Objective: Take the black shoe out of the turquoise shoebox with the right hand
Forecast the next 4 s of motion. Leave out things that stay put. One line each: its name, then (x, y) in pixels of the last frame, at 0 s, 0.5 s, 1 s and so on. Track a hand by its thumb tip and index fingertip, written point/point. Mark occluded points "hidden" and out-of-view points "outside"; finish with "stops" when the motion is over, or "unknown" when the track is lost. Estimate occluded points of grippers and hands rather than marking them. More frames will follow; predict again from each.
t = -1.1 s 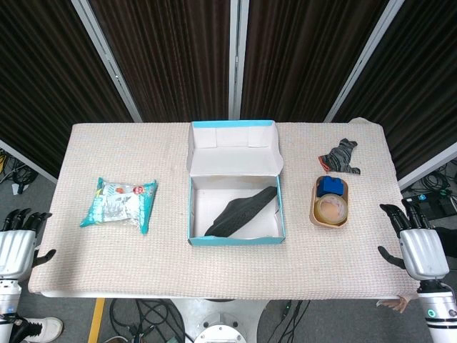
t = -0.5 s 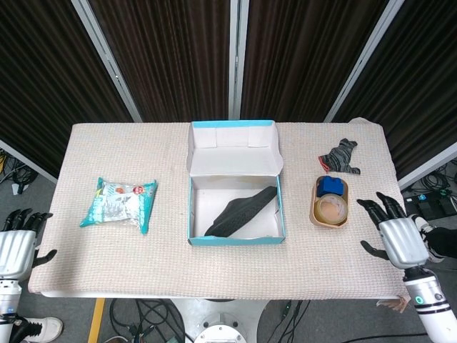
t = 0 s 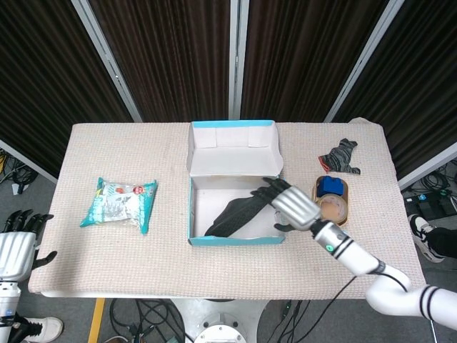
black shoe: (240, 213) (239, 213) (231, 209) (224, 197) (267, 189) (294, 229) (293, 225) (285, 226) (285, 226)
turquoise shoebox: (236, 184) (236, 184) (234, 184) (226, 183) stops
right robot hand: (274, 226)/(251, 192) (220, 221)/(204, 200) (213, 217)/(201, 199) (213, 205)/(196, 184) (258, 198)/(242, 175) (279, 239)/(268, 228) (283, 239)/(270, 229) (294, 230)/(278, 214) (351, 231)/(346, 193)

